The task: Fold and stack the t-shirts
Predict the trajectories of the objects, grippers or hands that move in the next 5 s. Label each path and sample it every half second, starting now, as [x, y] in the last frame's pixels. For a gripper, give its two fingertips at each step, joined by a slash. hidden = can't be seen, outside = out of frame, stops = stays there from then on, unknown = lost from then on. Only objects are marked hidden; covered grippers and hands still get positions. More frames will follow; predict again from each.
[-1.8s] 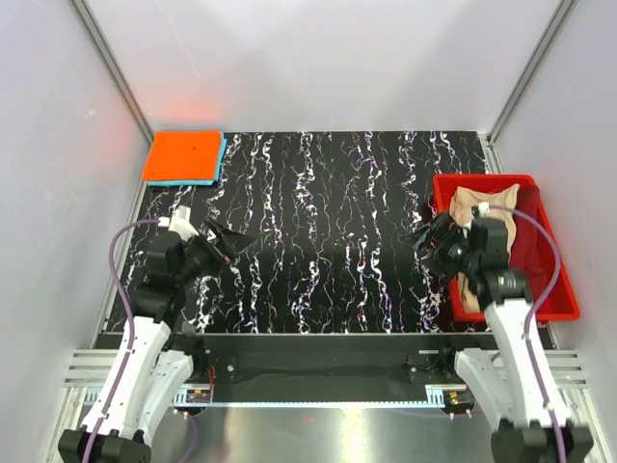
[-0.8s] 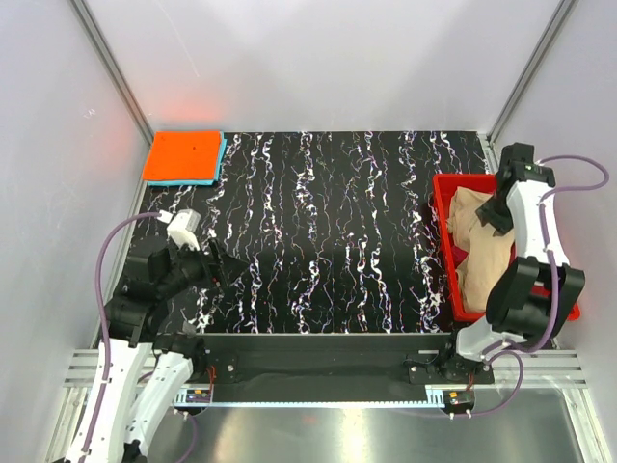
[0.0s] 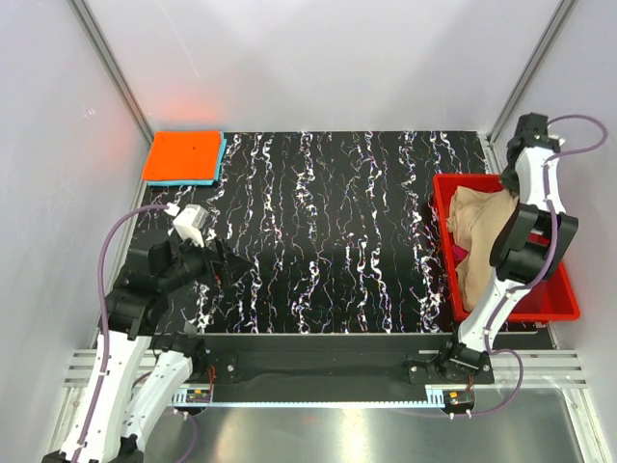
tan t-shirt: [484, 244] [522, 122] [454, 121] [370, 229] [316, 299] [316, 299] [316, 299] [313, 299] [253, 246] [254, 201] [245, 185]
robot's left gripper: [228, 258]/[252, 263] [230, 247]/[256, 252] [230, 235]/[250, 233] [240, 244]/[260, 234] [306, 283]/[324, 286] [300, 314]/[323, 317] [312, 317]/[320, 318] [318, 259]/[318, 259] [160, 165]/[160, 165] [142, 111]/[142, 111] [204, 115]/[204, 115]
robot's right gripper: [516, 193]/[516, 193] [568, 36]/[568, 36] [435, 17]/[435, 17] [338, 239]/[359, 247] [366, 291]/[387, 300] [375, 292]/[396, 303] [384, 298]/[394, 303] [376, 251]/[376, 251] [350, 197]/[350, 197] [343, 158]/[343, 158] [360, 92]/[360, 92]

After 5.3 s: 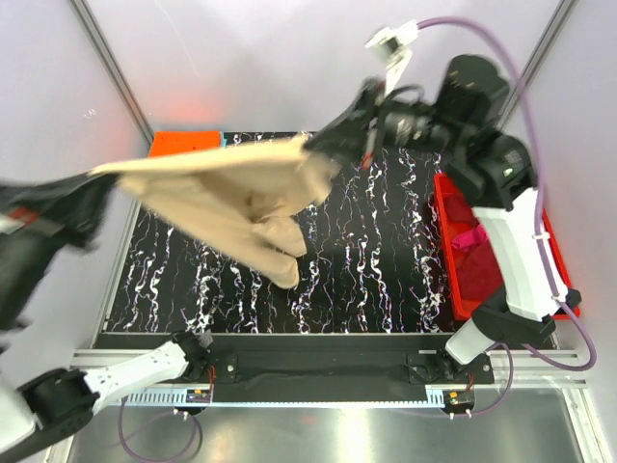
tan t-shirt: [231, 198] [272, 250] [307, 272] [323, 285] [323, 285] [323, 285] [323, 285] [324, 282] [346, 253] [297, 217] [334, 253]
robot's left gripper: [117, 166]/[117, 166] [255, 142]/[255, 142] [280, 214]/[301, 219] [288, 308]/[301, 316] [282, 326]/[296, 332] [281, 321]/[284, 322] [275, 305]/[290, 312] [282, 314]/[283, 315] [281, 254]/[281, 254] [228, 219]/[228, 219] [253, 223]/[262, 226]
robot's right gripper: [303, 144]/[303, 144] [320, 190]/[320, 190] [400, 238]/[418, 246] [370, 233]/[383, 240] [361, 242]/[373, 248] [357, 245]/[364, 249] [353, 236]/[360, 239] [355, 238]/[356, 239] [359, 201]/[359, 201] [386, 154]/[386, 154] [374, 144]/[374, 144]

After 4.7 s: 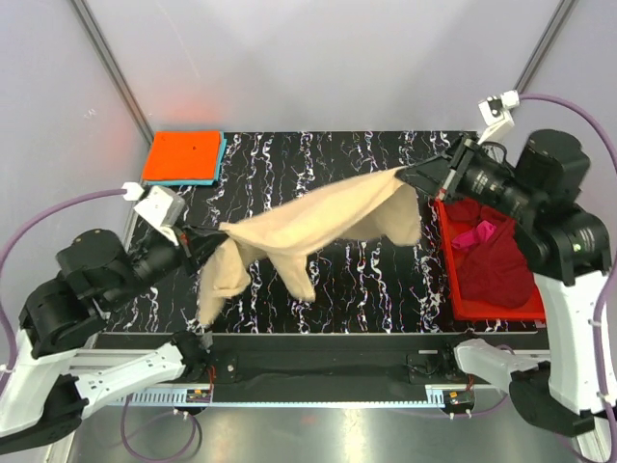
tan t-shirt: [308, 230] [347, 265] [338, 257] stops
robot's left gripper: [229, 232]/[229, 232] [248, 225]/[274, 229] [317, 265]/[328, 272] [332, 300]/[339, 306] [331, 300]/[340, 307] [314, 298]/[314, 298] [260, 258]/[260, 258] [293, 284]/[293, 284] [296, 289]/[296, 289] stops
robot's right gripper: [397, 168]/[397, 168] [355, 166]/[367, 172] [374, 217]/[389, 222] [379, 244]/[394, 248] [380, 246]/[395, 250] [377, 244]/[391, 249] [358, 246]/[368, 250] [325, 207]/[339, 207] [327, 229]/[337, 227] [326, 220]/[336, 217] [327, 224]/[335, 221]

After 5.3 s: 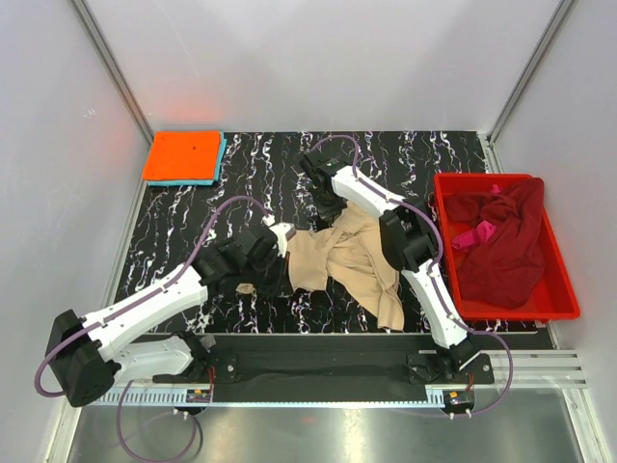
tan t-shirt: [337, 259] [325, 227] [307, 177] [278, 133] [274, 130] [263, 144] [258, 186] [276, 279] [312, 263] [310, 217] [302, 196]
robot's left gripper: [292, 291]/[292, 291] [266, 238]/[266, 238] [222, 107]/[222, 107] [153, 30]/[153, 30] [125, 16]/[125, 16] [128, 26]/[128, 26] outside [129, 100]/[129, 100] [238, 148]/[238, 148] [239, 100]/[239, 100] [193, 45]/[193, 45]
robot's right gripper: [331, 221]/[331, 221] [355, 180]/[355, 180] [393, 83]/[393, 83] [436, 46]/[436, 46] [418, 72]/[418, 72] [428, 78]/[428, 78] [482, 130]/[482, 130] [430, 144]/[430, 144] [392, 162]/[392, 162] [391, 140]/[391, 140] [417, 99]/[417, 99]

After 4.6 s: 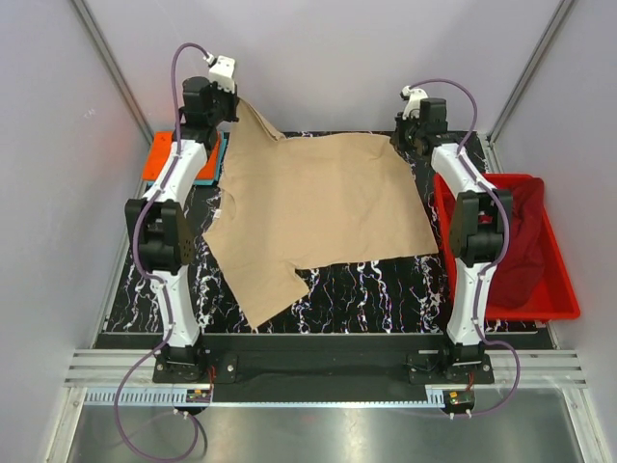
tan t-shirt: [310, 206] [299, 192] [280, 206] [278, 281] [307, 271] [310, 266] [310, 262] [310, 254] [308, 247] [308, 251] [310, 260]
robot's left gripper: [235, 97]/[235, 97] [155, 33]/[155, 33] [16, 157]/[16, 157] [145, 95]/[145, 95] [242, 164]/[242, 164] [242, 147]/[242, 147] [226, 143]/[226, 143] [210, 136]/[210, 136] [208, 136]/[208, 136] [206, 167]/[206, 167] [205, 202]/[205, 202]
robot's right gripper: [392, 139]/[392, 139] [437, 86]/[437, 86] [496, 158]/[496, 158] [429, 132]/[429, 132] [389, 166]/[389, 166] [392, 154]/[392, 154] [400, 162]/[400, 162] [400, 150]/[400, 150] [399, 153]/[399, 153] [398, 170]/[398, 170] [404, 171]/[404, 171]

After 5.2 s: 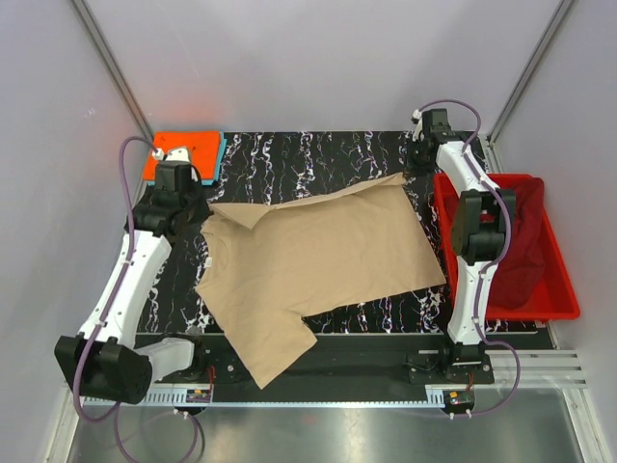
robot's left gripper: [204, 209]/[204, 209] [209, 238]/[209, 238] [210, 245]/[210, 245] [185, 257]/[213, 243] [191, 220]/[211, 213] [207, 206]/[220, 204] [217, 210]/[225, 210] [212, 215]/[219, 216] [209, 219]/[216, 219] stops
robot's right gripper: [405, 174]/[405, 174] [407, 184]/[407, 184] [408, 195]/[408, 195] [408, 200]/[424, 202] [397, 187]/[411, 189] [395, 185]/[407, 187] [395, 186]/[406, 188] [396, 186]/[406, 188] [395, 188]/[405, 190] [395, 189]/[404, 190] [398, 188]/[399, 188]

